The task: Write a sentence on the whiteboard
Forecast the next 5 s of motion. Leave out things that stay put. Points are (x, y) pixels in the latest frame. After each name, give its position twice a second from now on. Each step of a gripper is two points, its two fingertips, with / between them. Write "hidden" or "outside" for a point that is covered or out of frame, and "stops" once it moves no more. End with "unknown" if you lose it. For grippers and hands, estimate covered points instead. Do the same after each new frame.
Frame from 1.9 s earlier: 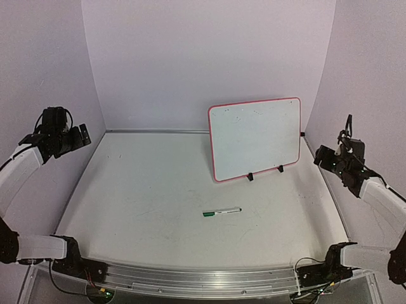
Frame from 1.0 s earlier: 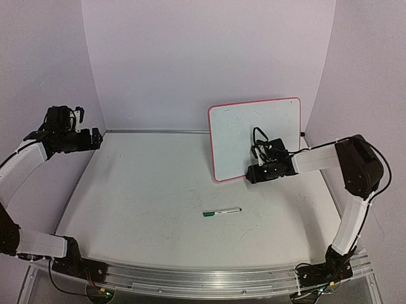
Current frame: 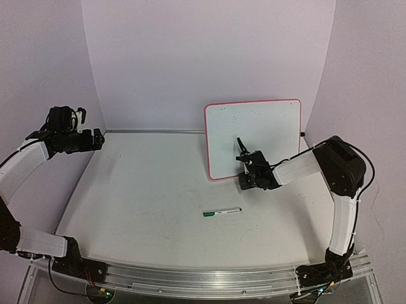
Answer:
red-framed whiteboard: (252, 138) (241, 146) (239, 149) stops
white marker: (225, 212) (225, 212) (225, 212) (225, 212) (225, 211) (224, 211) (218, 216) (201, 207) (190, 203) (187, 195) (183, 186)
green marker cap: (209, 214) (209, 214) (209, 214) (209, 214) (209, 214) (208, 212) (204, 209) (186, 200) (175, 196) (171, 189) (167, 182)
left gripper: (99, 149)/(104, 140) (100, 148)/(105, 140) (101, 149)/(107, 141) (105, 152)/(111, 145) (109, 158)/(117, 151) (120, 168)/(130, 161) (126, 182)/(143, 173) (147, 193)/(159, 183) (162, 204)/(172, 193) (165, 193)/(171, 184) (167, 182)/(170, 176)
right gripper: (242, 184)/(241, 177) (222, 197)/(224, 192) (215, 203)/(223, 197) (223, 213)/(218, 206) (230, 221)/(218, 213) (229, 219)/(219, 212) (223, 224)/(213, 215) (213, 223)/(199, 214) (206, 225)/(189, 215) (206, 218)/(188, 206) (207, 212)/(187, 196)

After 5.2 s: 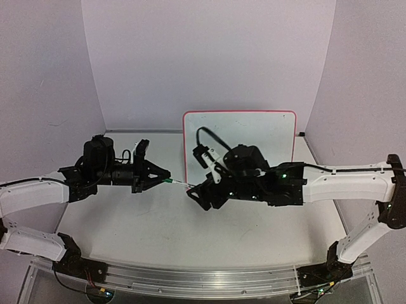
white marker: (182, 184) (182, 175) (182, 170) (183, 172) (186, 174) (188, 172) (194, 172) (202, 173) (207, 176) (209, 181) (218, 180)
green marker cap: (166, 180) (162, 172) (162, 168) (163, 169) (165, 170) (167, 170) (164, 179) (161, 190) (162, 203) (165, 216) (170, 215)
left gripper: (168, 178)/(170, 174) (164, 169)/(165, 165) (164, 165)/(164, 160) (165, 166)/(166, 162) (168, 167)/(168, 162) (169, 166)/(170, 162) (167, 176)/(168, 172) (164, 188)/(166, 184) (165, 201)/(166, 198) (167, 215)/(169, 212) (158, 218)/(174, 212)
right gripper: (207, 210)/(187, 193) (211, 185)/(193, 171) (186, 174)/(184, 165) (185, 175)/(183, 166) (183, 174)/(181, 167) (182, 172)/(181, 168) (190, 172)/(190, 169) (200, 173)/(201, 170) (205, 176)/(205, 173) (207, 181)/(207, 177) (216, 179)/(217, 177)

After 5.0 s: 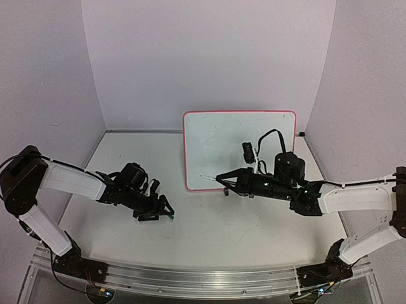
white marker: (218, 180) (222, 177) (222, 178) (221, 172) (217, 149) (215, 137) (210, 133) (205, 128) (202, 124) (204, 126) (207, 128)
left gripper: (159, 219)/(174, 213) (154, 204)/(175, 199) (157, 193)/(178, 188) (161, 172)/(180, 168) (170, 138)/(182, 133) (187, 131)/(189, 128) (186, 133)/(187, 131) stops
right gripper: (216, 179)/(217, 177) (219, 177)/(221, 174) (218, 177)/(220, 174) (217, 171)/(218, 168) (213, 149)/(214, 145) (212, 137)/(213, 134) (206, 133)/(208, 130) (202, 128)/(203, 125) (199, 124)/(200, 121) (200, 126)/(201, 123) (204, 128)/(205, 125)

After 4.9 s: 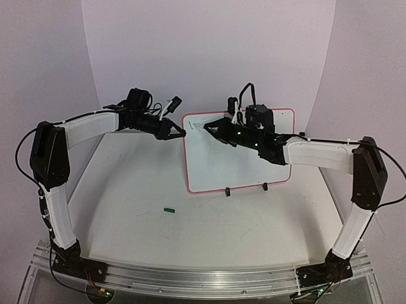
white marker: (207, 128) (208, 126) (209, 125) (206, 130) (206, 136) (208, 146) (213, 135) (211, 136) (209, 136) (212, 137) (212, 134)
right gripper: (204, 128)/(205, 125) (205, 127)/(206, 124) (205, 125)/(206, 122) (203, 130)/(204, 127) (203, 136)/(204, 133) (205, 147)/(205, 144) (209, 135)/(210, 132) (207, 136)/(208, 133) (206, 136)/(206, 133) (208, 137)/(209, 135) (208, 134)/(209, 132)

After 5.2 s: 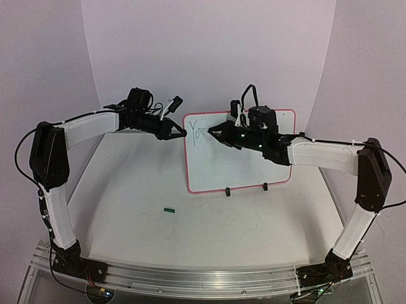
white marker: (211, 132) (212, 132) (215, 133) (215, 141) (218, 141) (220, 136) (220, 136) (225, 136) (227, 127) (226, 125) (227, 130)
right gripper: (208, 132)/(209, 129) (208, 132)/(209, 129) (211, 133)/(212, 130) (212, 142)/(213, 139) (214, 142)/(215, 139) (216, 136)/(217, 133) (216, 136)/(217, 134) (221, 136)/(222, 133) (223, 127)/(225, 124) (223, 125)/(224, 123) (223, 130)/(224, 127)

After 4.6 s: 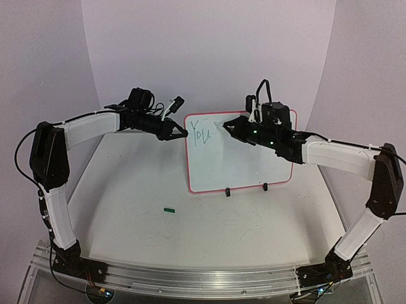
white marker: (226, 126) (227, 131) (232, 126) (234, 127) (234, 130) (235, 132) (235, 133) (235, 135) (237, 134) (241, 133) (242, 136)
right gripper: (223, 126)/(224, 123) (223, 131)/(224, 128) (229, 126)/(230, 123) (231, 126)/(232, 123) (231, 130)/(232, 127) (231, 132)/(232, 129) (231, 133)/(233, 131) (232, 135)/(233, 132) (234, 134)/(235, 131) (237, 133)/(239, 130) (238, 136)/(239, 133)

